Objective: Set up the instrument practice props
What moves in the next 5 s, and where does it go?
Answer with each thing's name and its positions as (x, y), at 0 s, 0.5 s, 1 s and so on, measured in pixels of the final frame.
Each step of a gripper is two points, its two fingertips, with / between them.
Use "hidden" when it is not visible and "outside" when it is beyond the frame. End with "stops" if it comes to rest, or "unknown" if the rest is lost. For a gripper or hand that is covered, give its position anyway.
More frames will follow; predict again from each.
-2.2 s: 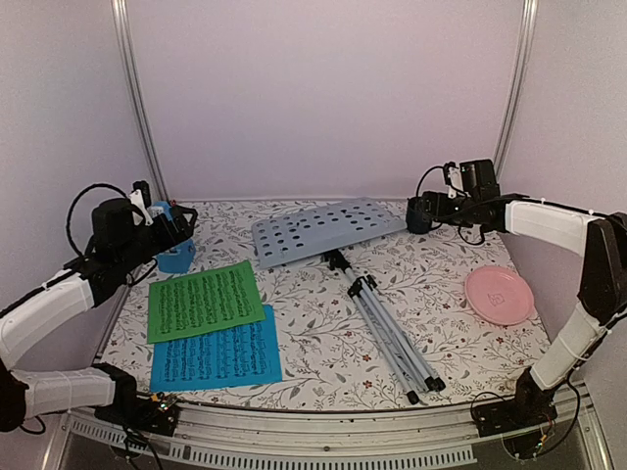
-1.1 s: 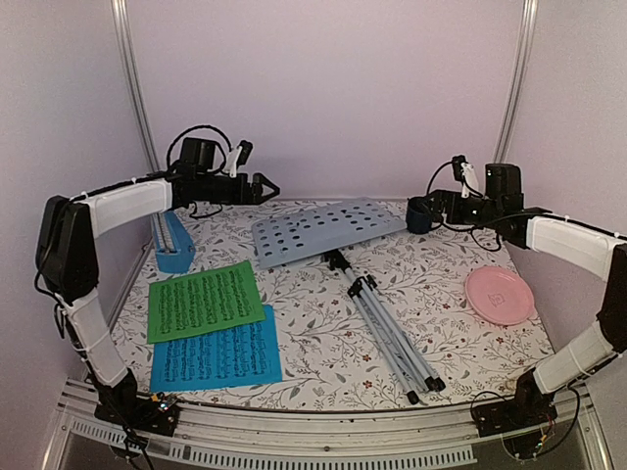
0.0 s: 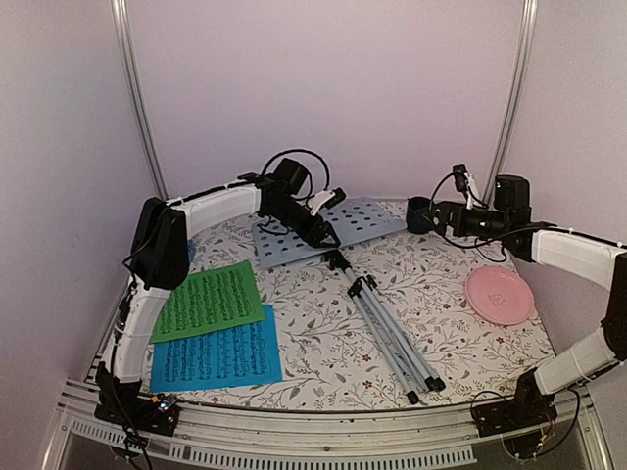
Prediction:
white perforated music stand: (349, 272) (349, 272) (349, 271) (345, 263) (352, 205) (366, 174) (378, 159) (388, 157) (397, 155) (396, 158) (393, 163)
robot's left gripper: (329, 237)/(338, 245) (334, 245)/(339, 250) (334, 246)/(334, 247) (330, 236)/(330, 236) (332, 176)/(332, 176) (340, 168)/(340, 168) (346, 162)/(346, 162) (353, 168)/(353, 168) (356, 172)/(356, 172) (358, 173)/(358, 173) (357, 149)/(359, 162)
robot's right gripper: (418, 213)/(437, 214) (429, 209)/(447, 211) (431, 210)/(446, 213) (437, 202)/(453, 205) (445, 198)/(460, 201) (443, 211)/(452, 211) (421, 201)/(416, 196) (408, 186)/(399, 179) (391, 187)/(383, 182) (381, 189)/(377, 187) (378, 183)/(375, 182)

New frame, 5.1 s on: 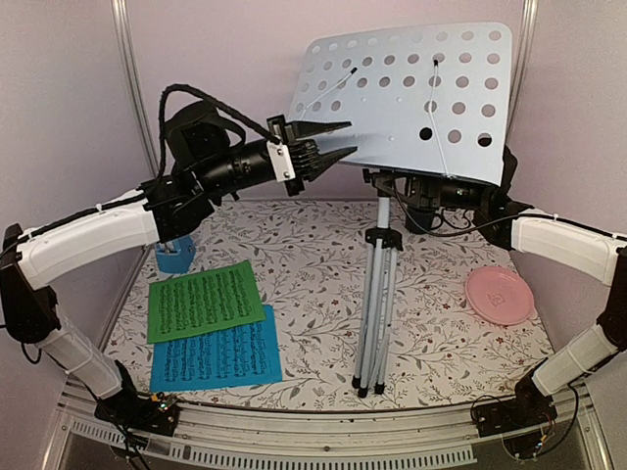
white perforated music stand: (392, 164) (388, 158) (397, 130) (401, 130) (401, 132) (402, 134) (401, 135) (399, 133) (394, 135) (388, 139) (389, 139)
robot's left gripper: (349, 124)/(355, 147) (289, 82)/(312, 120) (267, 118)/(292, 147) (261, 201)/(277, 215) (307, 238)/(312, 247) (345, 240)/(351, 250) (352, 226)/(364, 240) (348, 221)/(365, 243) (348, 231)/(361, 256) (336, 242)/(348, 263) (348, 233)/(356, 247)
robot's right gripper: (375, 182)/(374, 182) (375, 174)/(374, 174) (379, 144)/(379, 142) (381, 140)/(381, 137) (378, 147)/(376, 141) (376, 154)/(373, 147) (379, 150)/(375, 143) (377, 148)/(373, 142) (371, 152)/(368, 147) (364, 158)/(362, 154) (365, 156)/(363, 153)

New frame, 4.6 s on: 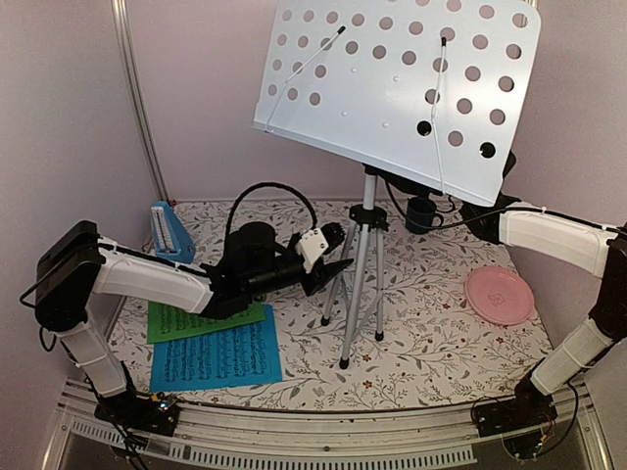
white perforated music stand: (387, 140) (390, 138) (390, 132) (391, 125) (388, 121) (383, 115) (379, 108) (376, 104) (375, 102) (377, 106) (381, 105)
robot's left gripper: (340, 241)/(350, 259) (350, 235)/(355, 244) (344, 231)/(348, 238) (339, 229)/(342, 235) (339, 228)/(342, 233) (335, 226)/(338, 231) (331, 221)/(334, 225) (331, 227)/(333, 232) (327, 229)/(336, 251) (319, 230)/(334, 266) (311, 220)/(332, 260)
robot's right gripper: (364, 158)/(362, 155) (365, 155)/(364, 152) (369, 139)/(367, 134) (370, 125)/(368, 121) (369, 120)/(368, 116) (359, 117)/(358, 113) (358, 111)/(356, 107) (360, 94)/(358, 91) (359, 100)/(356, 96) (363, 105)/(360, 100) (369, 108)/(367, 104)

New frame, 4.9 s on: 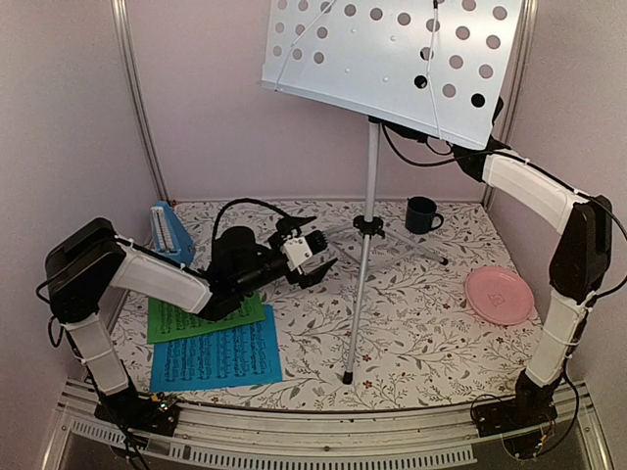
robot's left gripper: (314, 219)/(334, 259) (298, 220)/(322, 255) (287, 216)/(314, 248) (287, 219)/(314, 249) (288, 217)/(315, 247) (288, 217)/(315, 246) (284, 212)/(312, 240) (280, 211)/(308, 239) (276, 210)/(305, 237) (275, 209)/(304, 236) (270, 204)/(302, 231)
robot's right gripper: (368, 109)/(366, 105) (369, 105)/(366, 101) (376, 105)/(368, 94) (379, 128)/(372, 117) (368, 141)/(365, 135) (366, 148)/(366, 144) (367, 152)/(367, 149) (368, 158)/(369, 154) (367, 161)/(368, 157) (370, 165)/(371, 161) (370, 165)/(371, 161)

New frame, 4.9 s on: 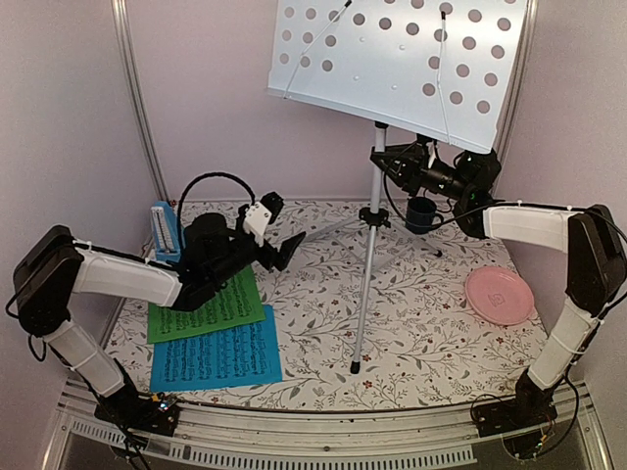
white perforated music stand: (387, 111) (386, 111) (386, 111) (384, 108) (378, 103) stops
robot's left gripper: (273, 208)/(303, 234) (271, 211)/(302, 236) (310, 199)/(328, 226) (333, 214)/(339, 233) (315, 221)/(318, 228) (303, 211)/(313, 230) (325, 204)/(330, 215) (302, 218)/(310, 234) (242, 229)/(264, 233) (230, 253)/(247, 251) (233, 257)/(251, 254)
robot's right gripper: (370, 166)/(371, 162) (366, 211)/(368, 202) (388, 221)/(392, 211) (397, 233)/(405, 232) (384, 226)/(392, 227) (375, 218)/(382, 218) (381, 224)/(388, 224) (389, 232)/(395, 230) (378, 244)/(387, 240) (378, 243)/(388, 239) (376, 248)/(386, 244)

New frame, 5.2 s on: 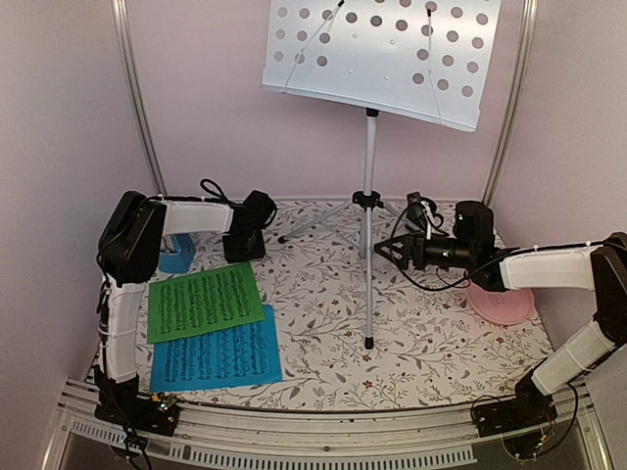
green sheet music: (204, 303) (202, 304) (200, 305) (236, 308) (272, 325) (283, 329) (286, 330) (286, 330) (286, 330) (284, 328) (282, 325)
robot's left gripper: (234, 257)/(251, 254) (236, 262)/(244, 260) (243, 262)/(243, 262) (293, 269)/(293, 269) (341, 341)/(341, 341) (329, 335)/(339, 352) (256, 289)/(272, 291) (224, 293)/(239, 285) (227, 304)/(241, 294) (233, 304)/(247, 294) (245, 291)/(255, 280)
robot's right gripper: (375, 248)/(386, 244) (375, 249)/(386, 244) (375, 249)/(386, 244) (377, 244)/(387, 239) (378, 246)/(388, 240) (378, 257)/(389, 251) (366, 272)/(376, 264) (315, 293)/(324, 286) (314, 298)/(319, 294) (317, 305)/(321, 303) (314, 305)/(317, 303)

